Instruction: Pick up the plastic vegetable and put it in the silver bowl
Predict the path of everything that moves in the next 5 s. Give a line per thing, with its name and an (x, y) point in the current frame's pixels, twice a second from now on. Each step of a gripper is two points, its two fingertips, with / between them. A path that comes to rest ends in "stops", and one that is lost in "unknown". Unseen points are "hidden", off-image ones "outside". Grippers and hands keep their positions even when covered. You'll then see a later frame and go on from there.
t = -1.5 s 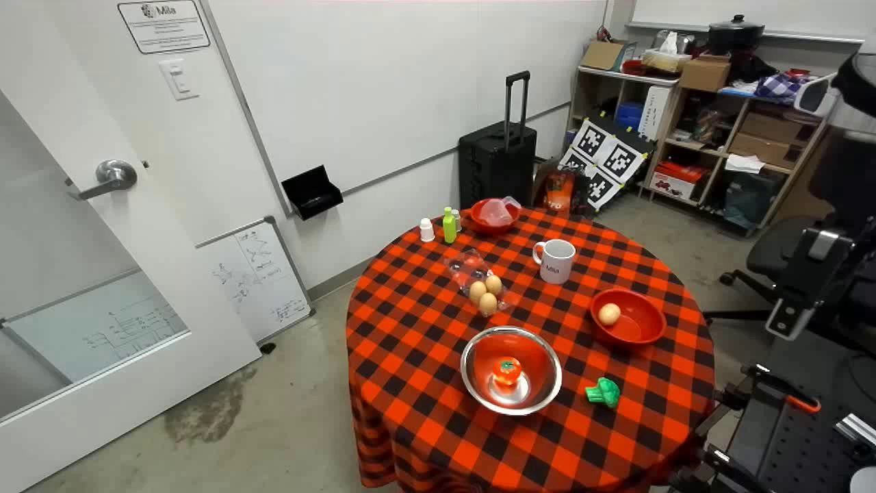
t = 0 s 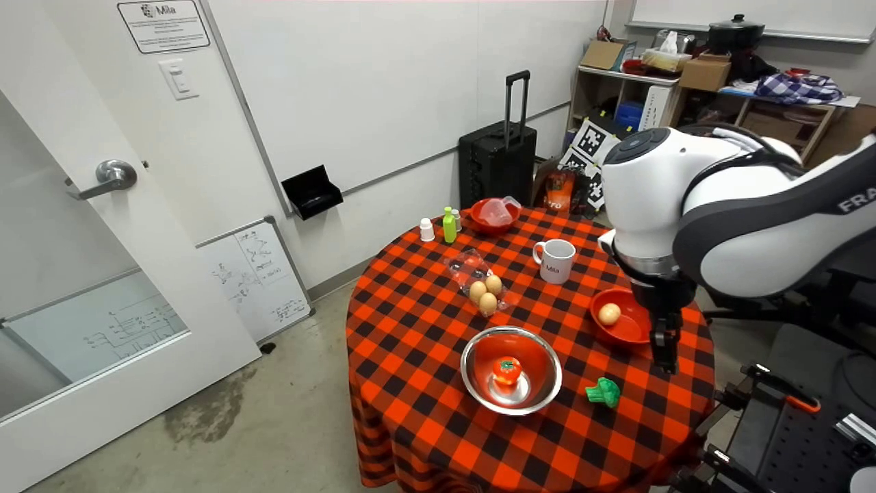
gripper: (673, 323)/(668, 367) (640, 346)/(648, 385) (624, 365)/(642, 400) (612, 377)/(631, 410) (608, 387)/(627, 422) (607, 388)/(625, 423) (602, 385)/(621, 420) (600, 386)/(619, 419) (602, 396)/(615, 417) (606, 392)/(618, 413) (613, 364)/(624, 386)

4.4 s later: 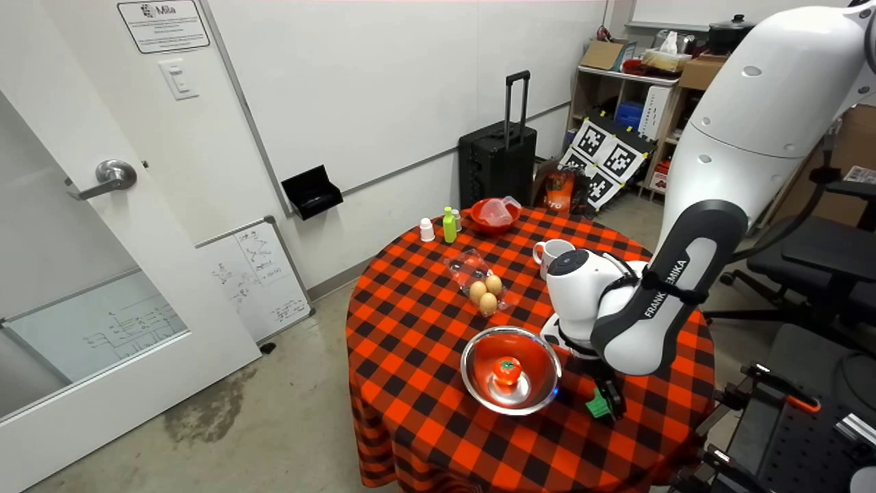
green plastic broccoli: (604, 401) (609, 378) (586, 371) (561, 364) (534, 362) (506, 377) (496, 373) (494, 379) (493, 384) stops
gripper: (604, 394)/(616, 415) (613, 370)/(624, 391) (600, 345)/(611, 369) (570, 334)/(580, 360) (543, 350)/(550, 374) (515, 370)/(518, 395) (506, 364)/(504, 388) (505, 362)/(503, 388) (505, 355)/(500, 394) (505, 343)/(497, 382) (516, 332)/(506, 372)

